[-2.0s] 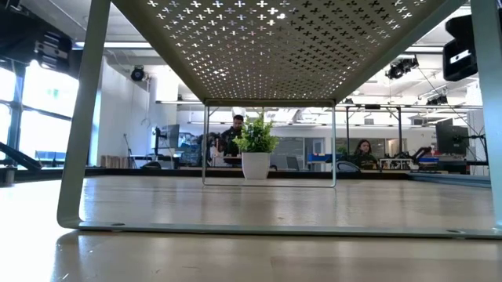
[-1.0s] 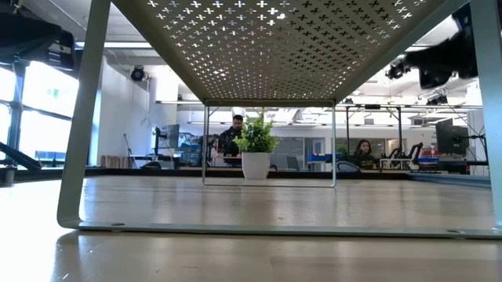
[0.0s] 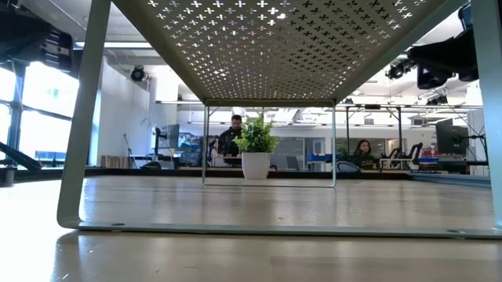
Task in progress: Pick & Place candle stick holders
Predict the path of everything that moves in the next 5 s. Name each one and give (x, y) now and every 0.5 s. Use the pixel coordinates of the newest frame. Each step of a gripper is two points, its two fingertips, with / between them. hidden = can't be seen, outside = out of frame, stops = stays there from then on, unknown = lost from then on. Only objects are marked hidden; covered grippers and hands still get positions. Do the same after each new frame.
robot's left gripper: (46, 24)/(46, 24) (47, 19)/(47, 19) (81, 34)/(81, 34) (110, 59)/(110, 59) (114, 61)/(114, 61) stops

